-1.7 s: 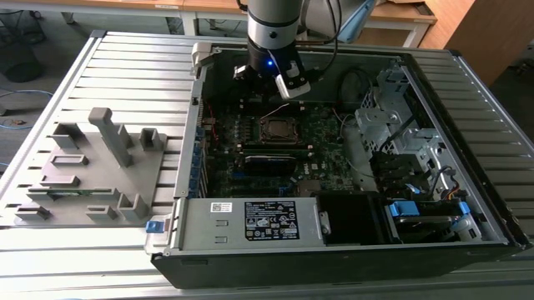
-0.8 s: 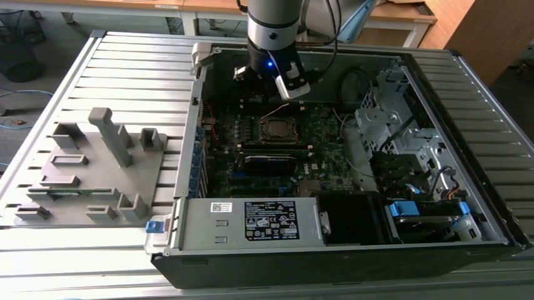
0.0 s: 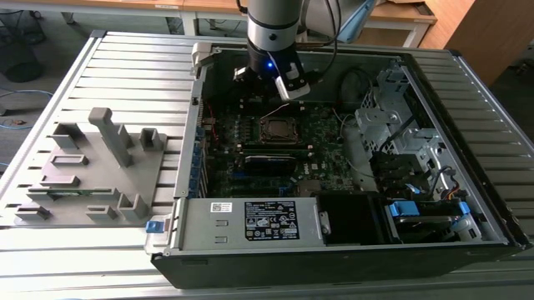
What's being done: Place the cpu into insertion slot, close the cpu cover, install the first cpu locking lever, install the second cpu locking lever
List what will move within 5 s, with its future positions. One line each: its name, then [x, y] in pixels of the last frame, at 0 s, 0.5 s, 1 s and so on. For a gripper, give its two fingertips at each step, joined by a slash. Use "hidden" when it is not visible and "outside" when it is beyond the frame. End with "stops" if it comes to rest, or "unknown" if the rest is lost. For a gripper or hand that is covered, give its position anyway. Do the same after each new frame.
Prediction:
gripper: [265, 106]/[265, 106] [265, 109]/[264, 109] [265, 110]/[264, 110] [265, 108]/[264, 108] [266, 108]/[266, 108] [269, 107]/[269, 107] [273, 108]/[273, 108] stops

